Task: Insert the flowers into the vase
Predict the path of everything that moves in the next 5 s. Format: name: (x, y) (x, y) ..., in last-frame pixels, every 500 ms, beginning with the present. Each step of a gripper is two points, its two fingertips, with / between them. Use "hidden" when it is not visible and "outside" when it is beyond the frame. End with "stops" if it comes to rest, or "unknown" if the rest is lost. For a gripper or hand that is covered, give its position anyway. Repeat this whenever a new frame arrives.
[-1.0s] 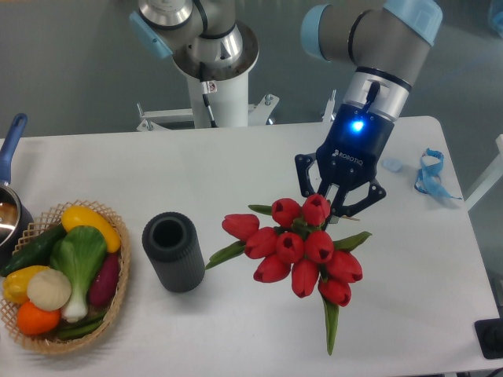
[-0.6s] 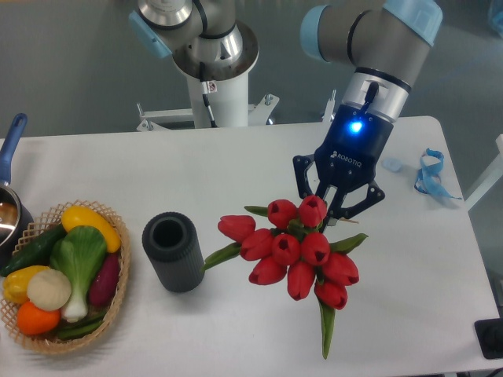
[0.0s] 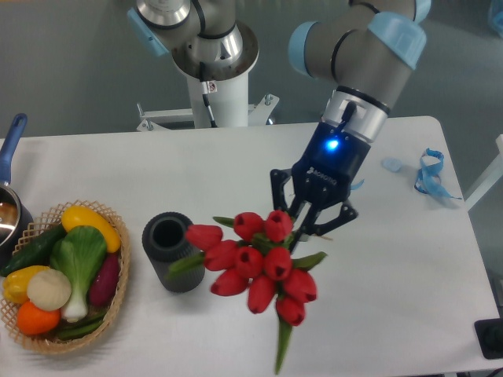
red tulip bouquet: (258, 260) (189, 212) (132, 182) (122, 170) (127, 185) (136, 209) (138, 214) (139, 224) (141, 229) (147, 232) (147, 233)
gripper: (287, 253)/(279, 249) (215, 230)/(208, 224) (146, 208)/(142, 201) (139, 201)/(135, 194) (143, 214)/(139, 207) (152, 230)/(148, 223) (150, 229)/(146, 222) (153, 234)/(149, 227) (157, 240)/(150, 229) (178, 252)/(152, 211) (200, 242)/(170, 204)

